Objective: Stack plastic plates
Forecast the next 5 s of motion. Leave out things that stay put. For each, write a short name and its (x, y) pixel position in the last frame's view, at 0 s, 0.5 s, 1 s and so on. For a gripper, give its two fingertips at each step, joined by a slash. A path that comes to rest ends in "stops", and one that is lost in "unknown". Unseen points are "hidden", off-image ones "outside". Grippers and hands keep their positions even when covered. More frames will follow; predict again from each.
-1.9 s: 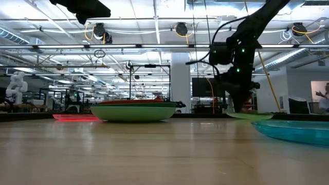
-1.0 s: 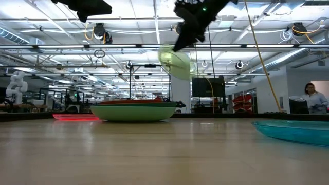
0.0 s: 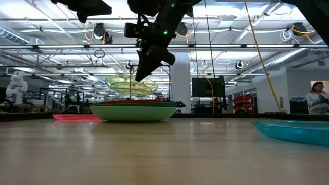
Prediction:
translucent yellow-green plate: (132, 85) (129, 90) (129, 93) (129, 96) (128, 99) (128, 100) hidden hidden hidden hidden hidden
robot's left gripper: (111, 13)/(111, 10) (111, 13)/(111, 10) (111, 13)/(111, 10) (111, 13)/(111, 10) (111, 15)/(110, 12) (111, 15)/(110, 12) (109, 19)/(109, 16) (106, 28)/(106, 25) (107, 49)/(108, 46) (77, 67)/(75, 67) (70, 99)/(69, 100)
robot's right gripper: (137, 80)/(137, 80) (138, 81)/(138, 80) (139, 83)/(139, 81) (139, 83)/(140, 81) (123, 67)/(122, 71) (126, 94)/(126, 95) (136, 88)/(136, 88) (163, 77)/(163, 77) (175, 58)/(175, 58) (184, 40)/(184, 40) (185, 44)/(185, 44)

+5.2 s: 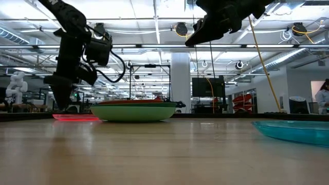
robot's left gripper: (64, 107)/(62, 108) (70, 109)/(68, 110) (69, 109)/(67, 110) (69, 110)/(69, 110) (73, 109)/(69, 111) (78, 109)/(75, 112) (73, 114)/(70, 117) (72, 115)/(68, 117) stops

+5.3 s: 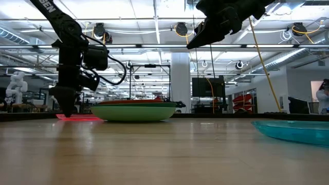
translucent pink plate: (80, 117) (73, 117) (74, 113) (89, 100) (108, 91) (123, 88) hidden hidden hidden hidden hidden
robot's left gripper: (70, 115)/(69, 116) (69, 115)/(69, 115) (70, 107)/(70, 107) (83, 90)/(83, 90) (114, 69)/(114, 69) (122, 68)/(122, 68) (123, 74)/(122, 75) (127, 73)/(127, 73) (122, 68)/(121, 68) (117, 38)/(117, 38) (108, 48)/(108, 48)
robot's right gripper: (187, 47)/(187, 47) (187, 47)/(187, 47) (187, 47)/(187, 47) (187, 47)/(187, 47) (187, 47)/(187, 47) (187, 47)/(187, 47) (187, 47)/(187, 48) (196, 57)/(196, 57) (232, 62)/(232, 62) (322, 75)/(322, 75) (322, 92)/(326, 94)

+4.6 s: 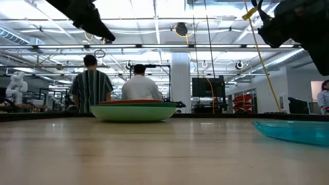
translucent blue plate: (306, 133) (306, 133) (306, 133) (306, 132) (306, 132) (296, 130) (287, 129) (245, 115) (163, 62) (134, 48) (126, 78)
robot's left gripper: (115, 39)/(115, 39) (108, 48)/(108, 48) (108, 48)/(108, 48) (108, 48)/(108, 48) (108, 47)/(108, 47) (108, 47)/(108, 47) (108, 47)/(108, 47) (107, 49)/(107, 49) (94, 35)/(94, 35) (87, 28)/(87, 28) (87, 29)/(87, 28)
robot's right gripper: (327, 74)/(328, 75) (324, 102)/(325, 103) (314, 117)/(310, 116) (307, 125)/(303, 124) (302, 131)/(299, 131) (301, 130)/(300, 130) (285, 120)/(284, 120) (238, 97)/(238, 98) (175, 58)/(175, 58) (152, 46)/(152, 46) (146, 83)/(146, 83)

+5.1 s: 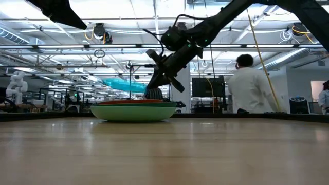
translucent blue plate: (125, 85) (129, 94) hidden hidden hidden hidden hidden hidden hidden hidden hidden
large light green plate: (133, 114) (133, 114) (133, 114) (133, 114) (133, 114) (133, 114) (133, 114) (139, 114) (147, 114) (153, 114) (157, 114)
dark green plate: (135, 108) (135, 108) (135, 108) (135, 108) (135, 108) (135, 108) (135, 108) (140, 108) (148, 108) (154, 108) (158, 108)
orange-red plate: (131, 104) (131, 104) (131, 104) (131, 104) (131, 104) (131, 104) (131, 104) (135, 104) (141, 104) (147, 104) (150, 104)
robot's left gripper: (87, 29)/(87, 28) (87, 29)/(87, 28) (87, 29)/(87, 28) (85, 31)/(85, 31) (83, 24)/(83, 23) (87, 36)/(87, 34) (96, 78)/(97, 77) (83, 108)/(84, 109) (108, 109)/(109, 109) (120, 86)/(120, 86) (102, 48)/(102, 47)
robot's right gripper: (146, 88)/(147, 88) (147, 88)/(148, 90) (146, 87)/(150, 91) (138, 72)/(141, 76) (164, 49)/(164, 53) (209, 47)/(207, 51) (216, 47)/(214, 51) (215, 49)/(214, 53) (216, 52)/(214, 55) (220, 53)/(217, 56) (237, 58)/(235, 61)

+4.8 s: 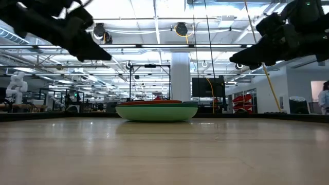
robot's left gripper: (112, 59)/(112, 59) (90, 43)/(89, 42) (82, 51)/(81, 50) (82, 57)/(81, 56) stops
robot's right gripper: (232, 56)/(229, 59) (243, 59)/(241, 61) (247, 70)/(246, 71) (246, 72)/(246, 74) stops

